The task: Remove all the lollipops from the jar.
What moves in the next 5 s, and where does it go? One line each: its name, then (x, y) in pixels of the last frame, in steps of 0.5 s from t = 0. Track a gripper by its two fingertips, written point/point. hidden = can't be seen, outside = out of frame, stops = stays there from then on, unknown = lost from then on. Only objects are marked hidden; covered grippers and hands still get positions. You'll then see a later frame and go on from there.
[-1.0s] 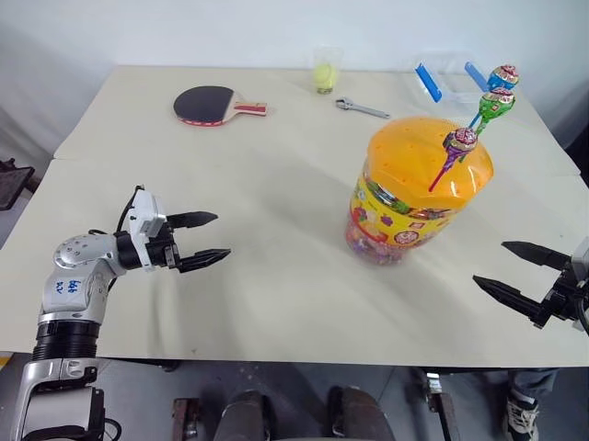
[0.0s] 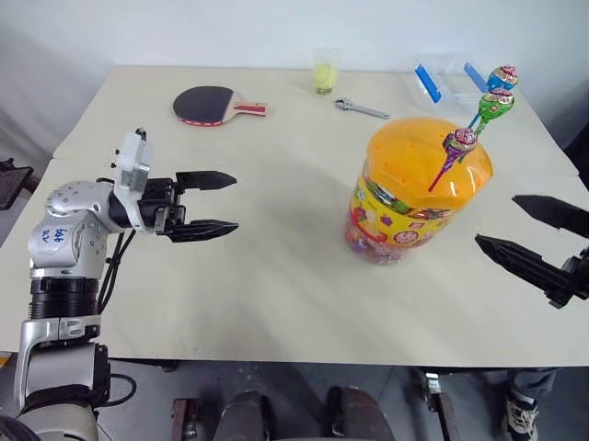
purple lollipop: (455, 156) (456, 157) (475, 177) (498, 201) (531, 226) (538, 234) (544, 241) (545, 242) (546, 243) (546, 243) hidden
green lollipop: (490, 120) (491, 121) (493, 122) (496, 124) (493, 122) (489, 121) (486, 120) (486, 120) (496, 97) (506, 82) (497, 132)
left gripper: (237, 180)/(239, 225) (243, 173)/(239, 223) (241, 163)/(236, 216) (239, 150)/(233, 206) (240, 144)/(233, 201) (241, 146)/(235, 203) (241, 149)/(236, 206) (243, 147)/(238, 203) (246, 143)/(241, 200) (243, 145)/(239, 202) (239, 151)/(237, 209)
right gripper: (512, 198)/(475, 238) (450, 165)/(415, 212) (451, 182)/(432, 217) (470, 206)/(461, 219) (511, 218)/(501, 227) (540, 199)/(518, 217) (570, 180)/(535, 207) (512, 142)/(480, 176) (464, 100)/(448, 124) (478, 79)/(471, 86) (480, 131)/(473, 136)

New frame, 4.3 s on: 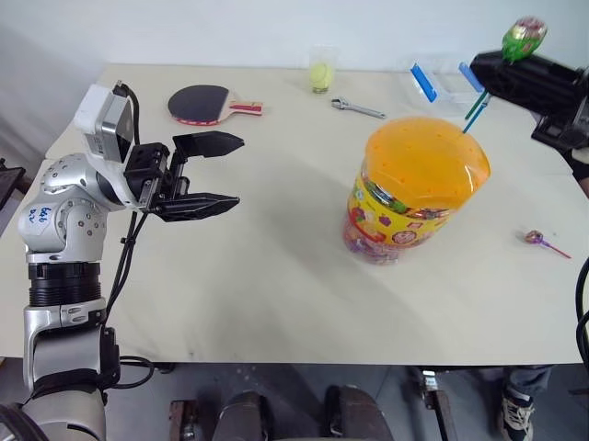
green lollipop: (509, 62) (500, 112) (492, 162) (486, 201) (475, 200) (466, 200) (467, 201) (471, 202) stops
blue lollipop: (491, 96) (487, 94) (483, 92) (483, 91) (486, 92) (484, 92) (504, 118) (556, 183) (548, 232) (492, 232) (469, 234)
left gripper: (245, 142)/(240, 199) (241, 149)/(238, 206) (237, 155)/(235, 213) (234, 159)/(233, 218) (239, 153)/(237, 211) (241, 147)/(239, 206) (235, 147)/(234, 205) (230, 155)/(228, 211) (230, 171)/(227, 224) (227, 189)/(227, 234) (223, 200)/(225, 241)
right gripper: (477, 58)/(469, 65) (479, 110)/(472, 116) (481, 162)/(475, 167) (495, 197)/(479, 202) (507, 139)/(476, 159) (472, 102)/(455, 123) (481, 117)/(474, 125) (538, 180)/(532, 185) (543, 234)/(533, 239) (522, 248)/(502, 257) (510, 232)/(485, 253)

